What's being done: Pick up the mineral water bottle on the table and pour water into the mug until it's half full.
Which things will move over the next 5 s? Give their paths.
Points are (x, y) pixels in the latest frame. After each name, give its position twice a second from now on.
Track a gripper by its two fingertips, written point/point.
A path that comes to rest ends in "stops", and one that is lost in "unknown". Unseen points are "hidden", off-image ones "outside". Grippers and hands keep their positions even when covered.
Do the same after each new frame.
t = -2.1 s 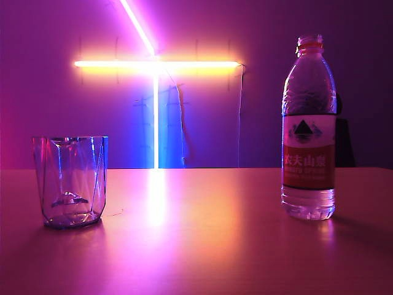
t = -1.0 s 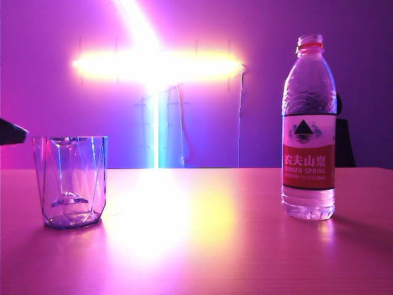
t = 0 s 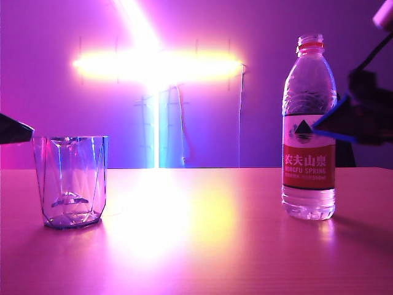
clear water bottle with red label: (309, 130) (307, 130) (306, 130) (218, 97) (171, 104) (164, 109) (166, 122) stops
robot's left gripper: (43, 149)/(43, 149) (43, 149)/(43, 149) (41, 128)/(41, 128) (5, 132)/(5, 132) outside stops
robot's right gripper: (316, 127)/(367, 132) (272, 139)/(319, 143) (283, 138)/(309, 140) (199, 114)/(221, 109) (164, 133)/(178, 116) (170, 133)/(176, 109) (171, 144)/(176, 120) (171, 142)/(173, 116) (171, 137)/(171, 110) (173, 142)/(171, 115) (175, 140)/(173, 114)

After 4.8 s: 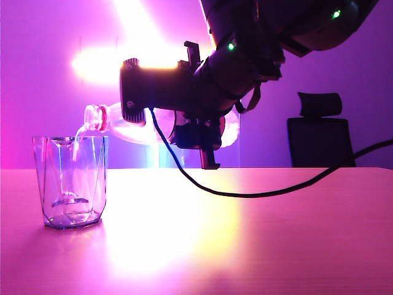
clear water bottle with red label: (164, 123) (164, 118) (165, 116) (166, 115) (169, 113) (168, 106) (168, 107) (168, 107) (168, 107) (171, 108) (170, 104)
robot's right gripper: (175, 143)/(172, 116) (175, 137)/(173, 110) (175, 135)/(172, 108) (175, 135)/(172, 108) (180, 133)/(177, 105) (178, 124)/(174, 96) (179, 126)/(174, 98) (179, 126)/(174, 98) (179, 126)/(174, 98) (180, 126)/(177, 99) (177, 127)/(183, 101)

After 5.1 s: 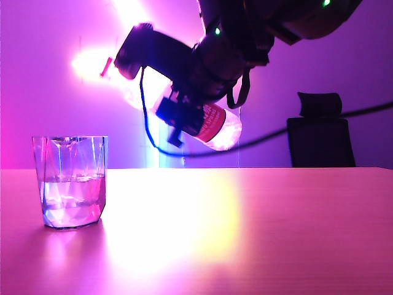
clear water bottle with red label: (169, 101) (189, 75) (241, 103) (258, 125) (259, 130) (264, 130) stops
robot's right gripper: (171, 123)/(182, 99) (175, 80)/(200, 72) (229, 109)/(254, 115) (238, 132)/(264, 138) (230, 136)/(266, 144) (232, 139)/(278, 150) (257, 128)/(305, 141) (288, 93)/(338, 113) (366, 48)/(378, 56) outside outside

